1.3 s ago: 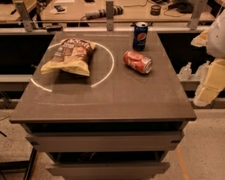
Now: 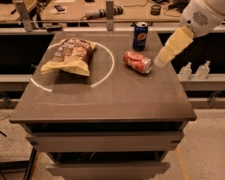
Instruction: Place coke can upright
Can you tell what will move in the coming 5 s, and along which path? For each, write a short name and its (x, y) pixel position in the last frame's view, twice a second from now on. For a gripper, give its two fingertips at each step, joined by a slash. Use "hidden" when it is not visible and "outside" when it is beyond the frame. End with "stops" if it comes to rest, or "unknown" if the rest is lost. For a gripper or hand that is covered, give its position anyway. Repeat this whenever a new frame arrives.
red coke can: (138, 62) (138, 62) (138, 62) (138, 62) (138, 62) (138, 62) (138, 62) (138, 62) (138, 64) (138, 56) (137, 47)
robot gripper: (159, 64)/(188, 30) (147, 58)/(178, 29) (135, 52)/(168, 28) (130, 54)/(160, 31) (126, 58)/(153, 38) (124, 63)/(149, 44) (122, 69)/(146, 50) (128, 70)/(143, 55) (133, 71)/(140, 59) (133, 64)/(140, 51) (131, 55)/(139, 43)

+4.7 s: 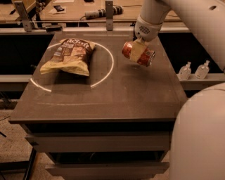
red coke can: (139, 54) (135, 43) (136, 37) (143, 37) (150, 46) (152, 54) (144, 59) (143, 60) (143, 61) (142, 65) (140, 69)
robot gripper: (133, 61)/(140, 49) (129, 51)/(136, 39) (131, 45)/(137, 31) (137, 46)/(143, 30) (144, 54)/(150, 40) (147, 61)/(152, 47) (139, 65)/(144, 53) (138, 66)/(143, 54) (137, 68)/(142, 55) (136, 71)/(142, 58) (135, 76)/(140, 62)

